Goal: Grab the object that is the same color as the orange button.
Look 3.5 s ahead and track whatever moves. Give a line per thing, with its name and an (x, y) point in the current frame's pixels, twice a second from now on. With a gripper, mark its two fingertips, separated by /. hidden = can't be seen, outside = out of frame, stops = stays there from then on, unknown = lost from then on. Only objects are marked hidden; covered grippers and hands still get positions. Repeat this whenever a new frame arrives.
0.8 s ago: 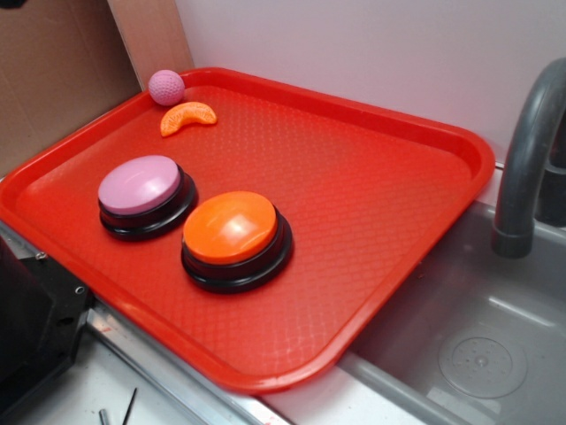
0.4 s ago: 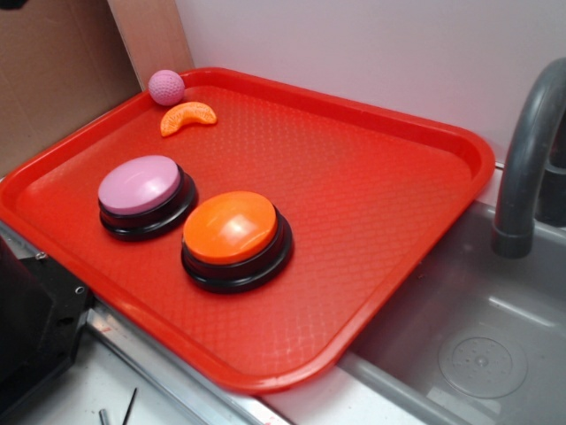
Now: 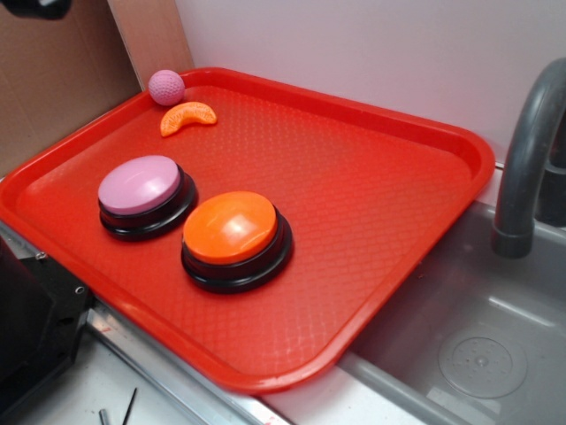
robot's right gripper: outside/(46, 2) (51, 35)/(118, 28) (101, 81)/(163, 72) (128, 106)/(176, 106) (154, 116)/(197, 119) (164, 117)/(206, 121) (176, 118)/(200, 120) (174, 120)/(198, 122)

